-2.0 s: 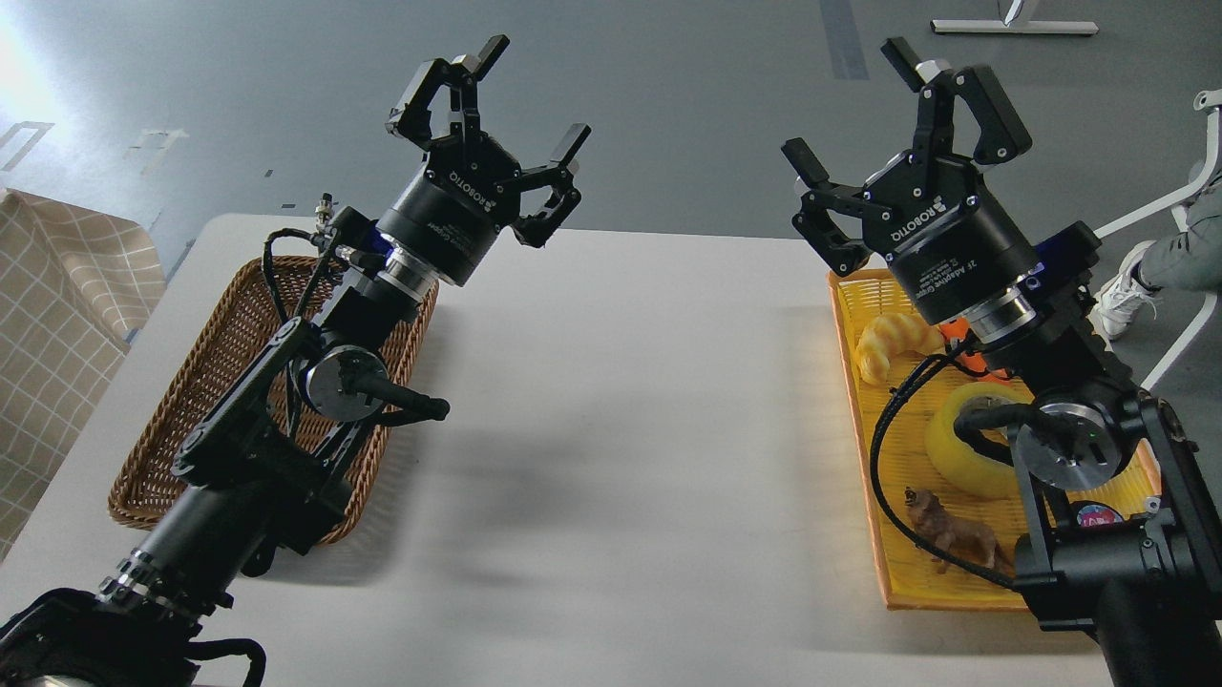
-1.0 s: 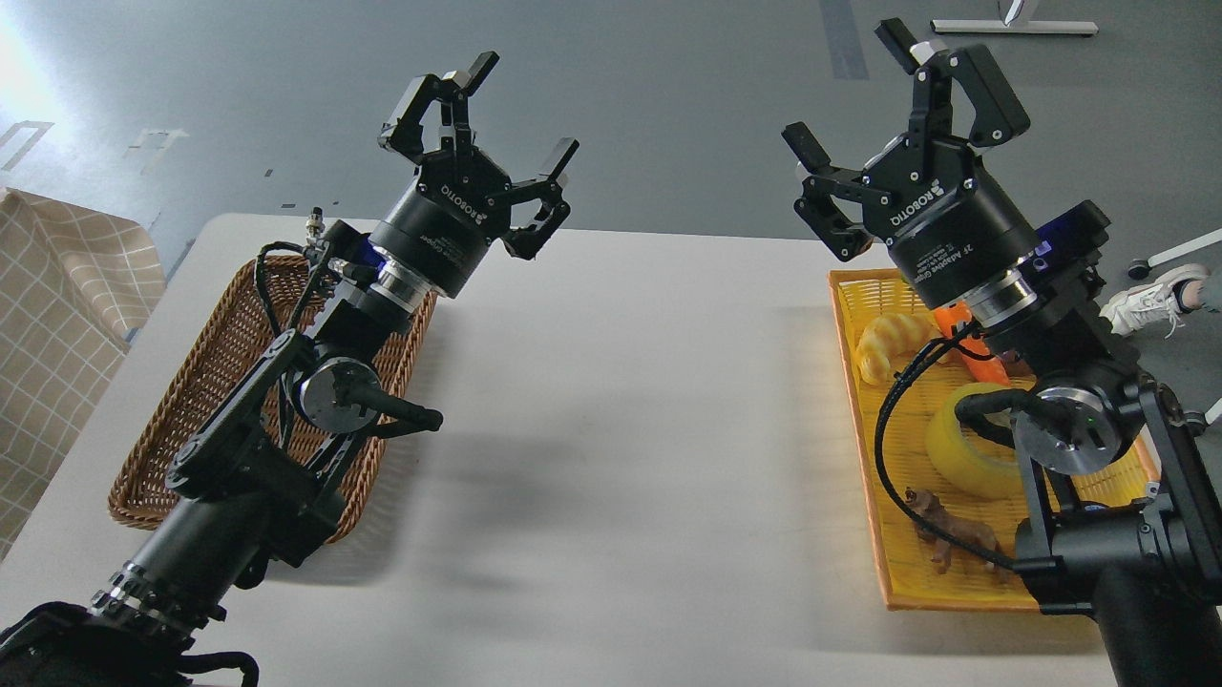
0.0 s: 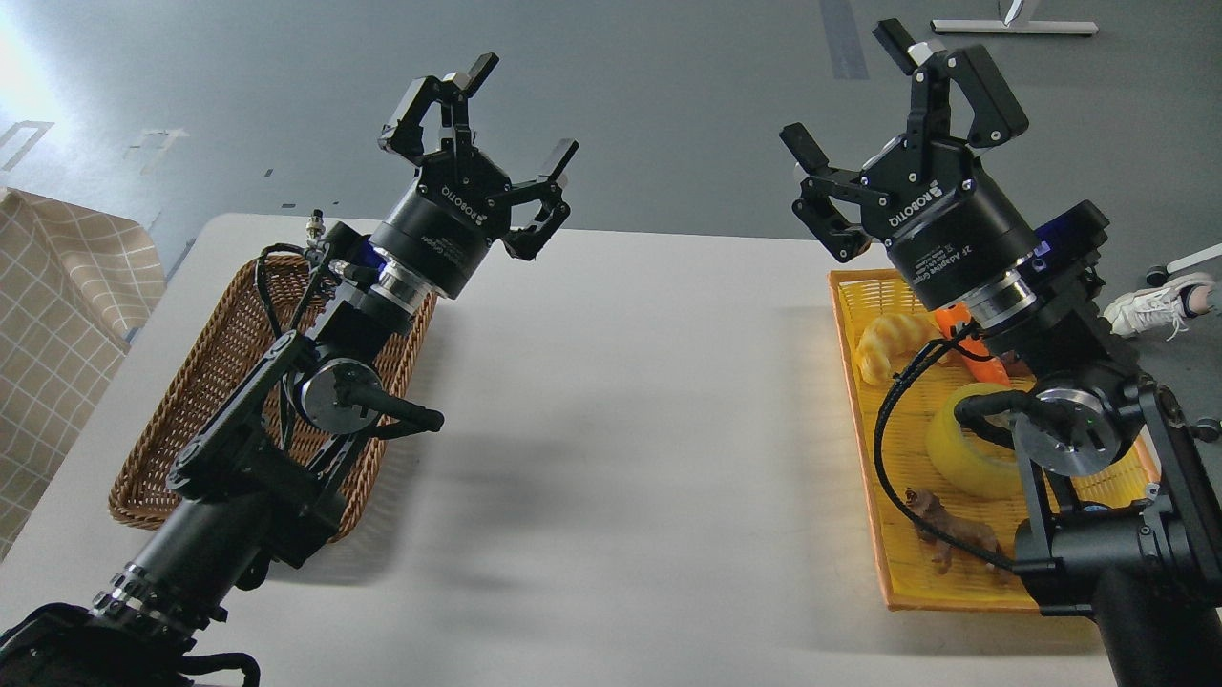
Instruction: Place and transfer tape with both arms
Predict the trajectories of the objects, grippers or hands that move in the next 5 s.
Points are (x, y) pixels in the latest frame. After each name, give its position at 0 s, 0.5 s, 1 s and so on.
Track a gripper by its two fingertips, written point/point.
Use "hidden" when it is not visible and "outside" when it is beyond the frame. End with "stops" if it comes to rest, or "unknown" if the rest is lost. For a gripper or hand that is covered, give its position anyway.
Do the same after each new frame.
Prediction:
robot's right gripper: (884, 23)/(794, 120) (884, 26)/(794, 123) (867, 49)/(790, 143) (874, 40)/(794, 134) (898, 42)/(829, 136) (1058, 3)/(977, 99) outside outside (1147, 142)/(1199, 179) (1076, 295)/(1162, 306) (1057, 364)/(1125, 380)

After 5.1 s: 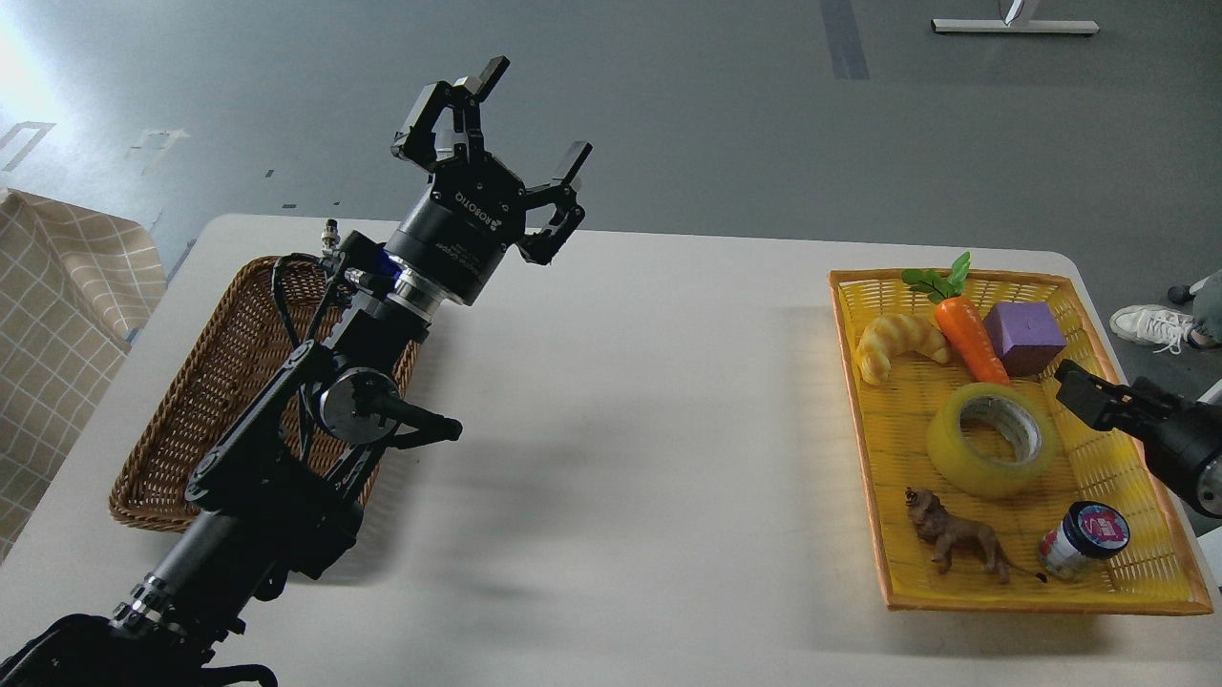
robot's right gripper: (1060, 366)/(1126, 382) (1025, 378)/(1090, 389) (1031, 398)/(1097, 407) (1010, 408)/(1075, 417) (996, 414)/(1060, 420) (997, 422)/(1046, 427) (1001, 425)/(1049, 430) (1007, 425)/(1044, 429) (1012, 427)/(1036, 429) (1009, 428)/(1032, 430) (1008, 425)/(1025, 426)

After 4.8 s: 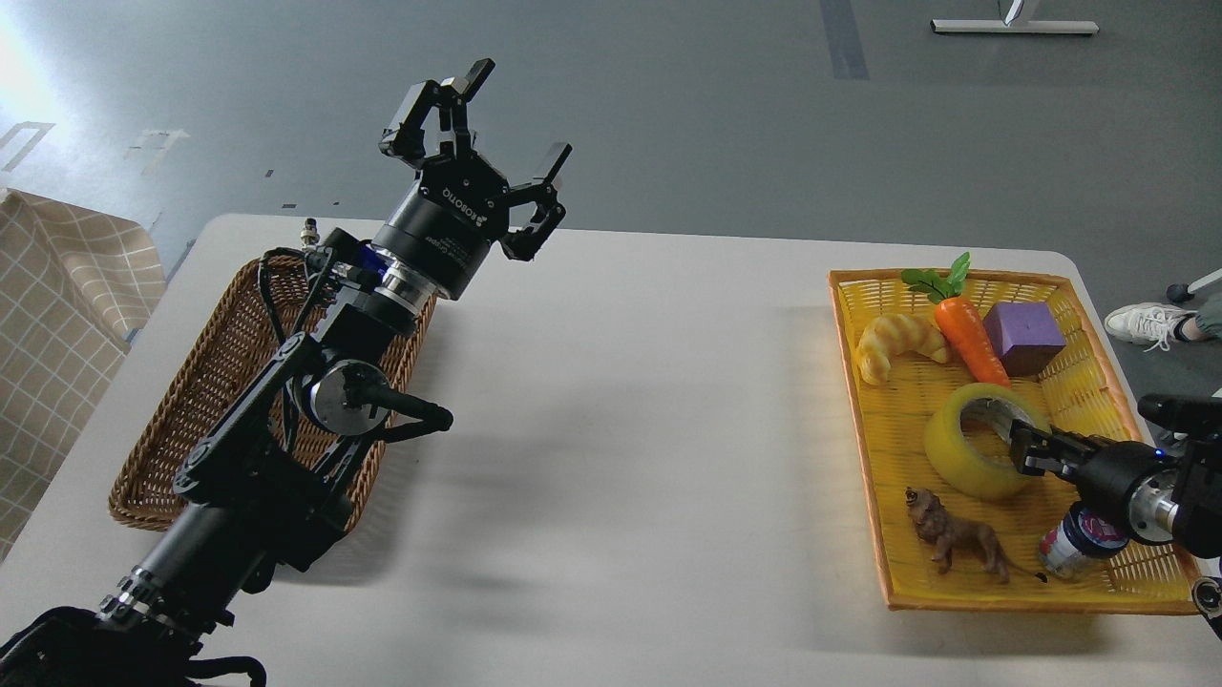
yellow tape roll: (989, 441) (987, 429) (995, 403) (876, 359) (756, 315) (680, 343) (646, 370) (632, 382) (624, 397) (621, 414) (621, 425)
robot's left gripper: (485, 65)/(557, 140) (484, 70)/(556, 145) (486, 72)/(558, 147) (486, 73)/(559, 147) (480, 70)/(553, 144) (464, 61)/(540, 135) (452, 58)/(529, 131) (418, 57)/(498, 129) (418, 59)/(497, 130) (410, 54)/(492, 126) (407, 52)/(488, 124)
robot's right gripper: (1010, 427)/(1030, 429) (1011, 421)/(1027, 422) (1022, 393)/(1038, 394) (979, 282)/(996, 281) (779, 278)/(793, 274) (693, 328)/(707, 323) (664, 350)/(678, 345) (651, 363)/(665, 358) (640, 376)/(654, 370) (635, 397)/(649, 391) (632, 401)/(659, 389)

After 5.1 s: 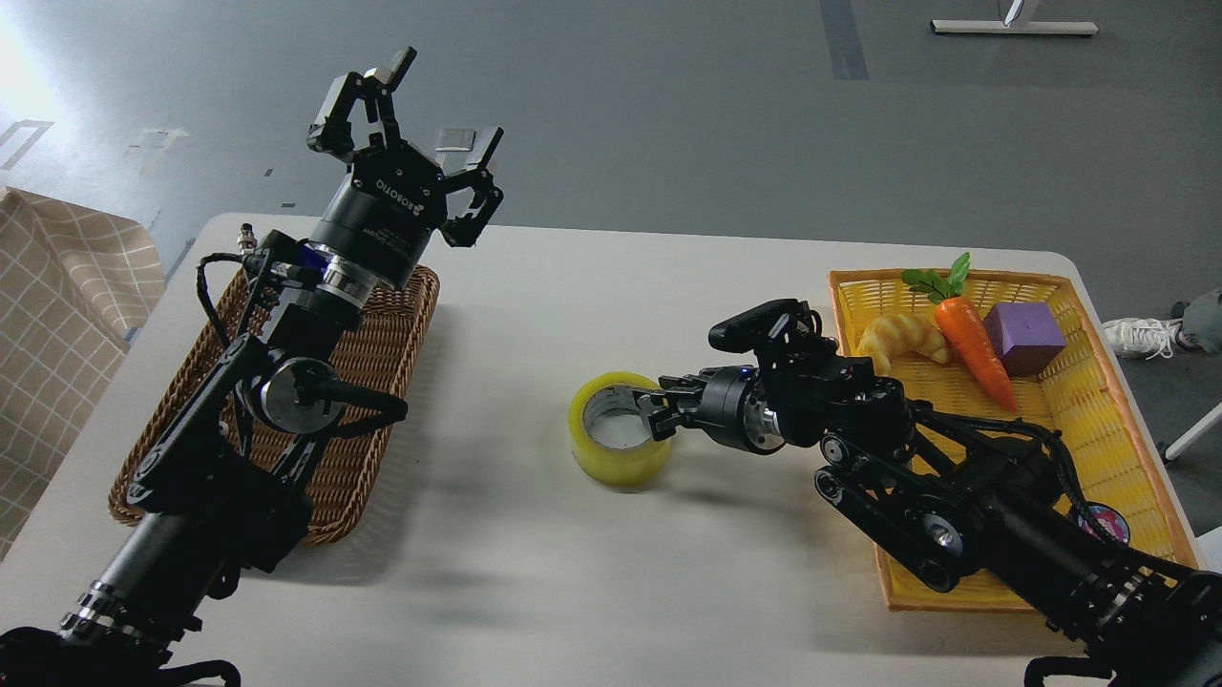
robot's left gripper: (407, 54)/(488, 125) (407, 59)/(488, 129) (393, 59)/(474, 128) (406, 62)/(483, 133) (408, 64)/(486, 135) (375, 31)/(471, 98) (375, 8)/(475, 80) (397, 11)/(484, 86) (553, 4)/(563, 69) (654, 220)/(593, 231) (601, 295)/(535, 287)
robot's right gripper: (628, 403)/(665, 386) (613, 359)/(676, 337) (664, 207)/(733, 199) (830, 81)/(859, 128) (1012, 9)/(959, 91) outside/(928, 64) outside/(913, 37) outside/(902, 19) outside/(905, 21) outside/(923, 22) outside/(940, 12)

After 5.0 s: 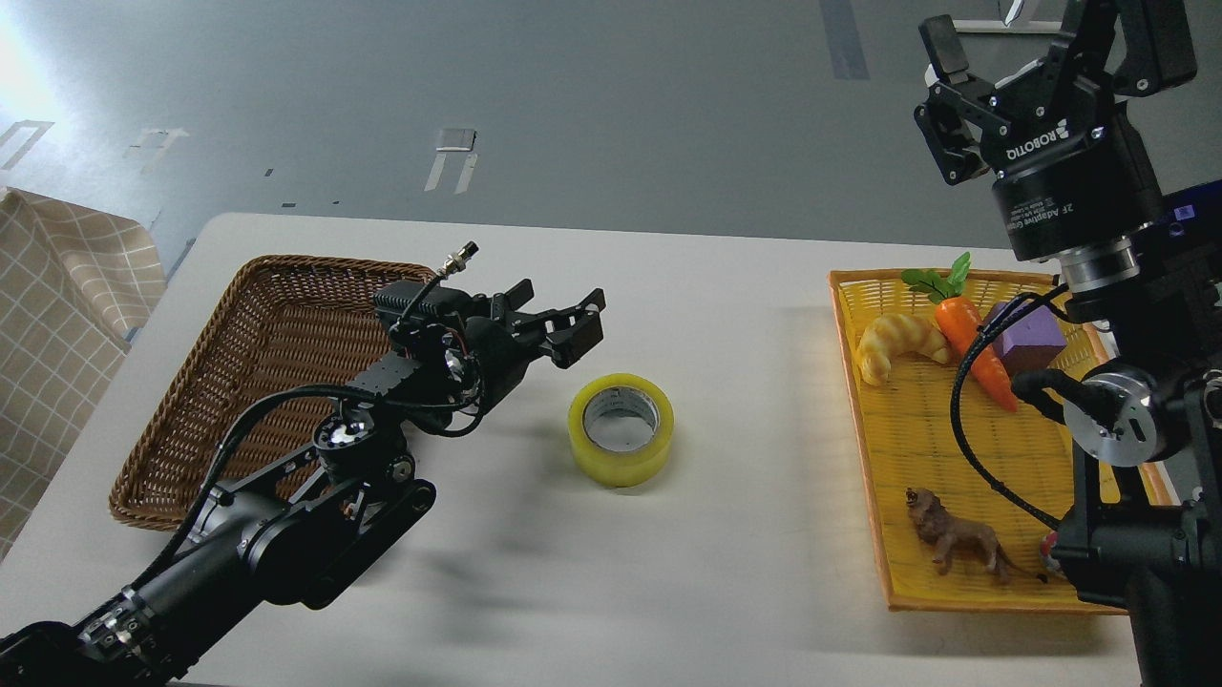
yellow tape roll: (621, 429) (621, 429) (621, 429) (621, 429) (621, 429) (621, 429) (621, 429) (617, 433) (623, 433) (609, 380) (553, 298)
robot's left gripper: (600, 297)/(534, 288) (578, 328)/(512, 308) (592, 371)/(529, 347) (626, 387)/(563, 364) (618, 398)/(556, 375) (609, 403)/(561, 385) (607, 411)/(578, 399) (601, 406)/(586, 400) (605, 404)/(594, 399) (589, 349)/(578, 344) (535, 264)/(523, 257)
robot's right gripper: outside/(940, 12) outside/(941, 11) outside/(933, 10) outside/(934, 28) outside/(931, 58) outside/(930, 60) outside/(928, 71) outside/(918, 86) (1014, 20)/(916, 104) (1014, 24)/(916, 107) (996, 24)/(901, 107)

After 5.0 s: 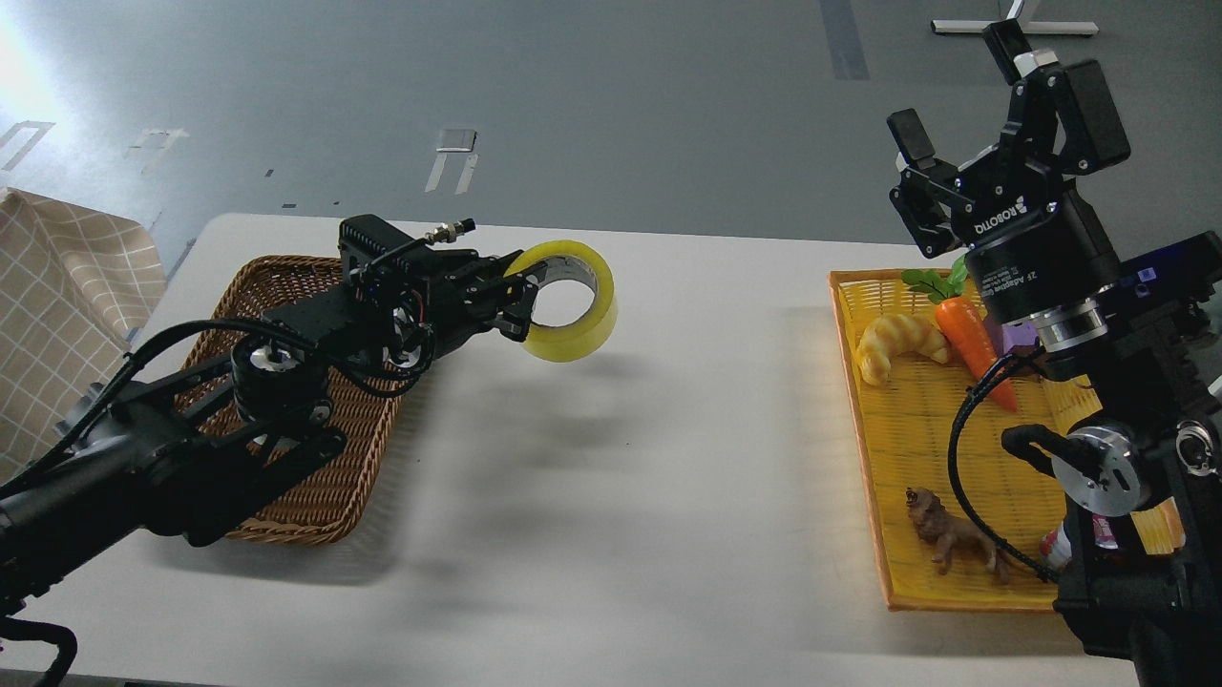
yellow tape roll: (559, 300) (428, 263) (342, 299) (306, 339) (283, 355) (298, 368) stops
robot's left gripper: (538, 267)/(527, 261) (415, 231)/(403, 223) (322, 264)/(310, 257) (282, 309)/(269, 303) (261, 329)/(239, 322) (270, 342)/(234, 331) (269, 316)/(209, 300) (312, 191)/(270, 215) (338, 69)/(339, 124) outside/(451, 77) (389, 12)/(479, 96)
robot's right gripper: (998, 24)/(903, 107) (987, 26)/(893, 109) (974, 29)/(880, 112) (957, 36)/(867, 118) (949, 44)/(861, 126) (948, 46)/(860, 128) (947, 48)/(859, 129) (949, 49)/(863, 130) (947, 54)/(862, 134) (937, 50)/(859, 131) (915, 18)/(837, 104)

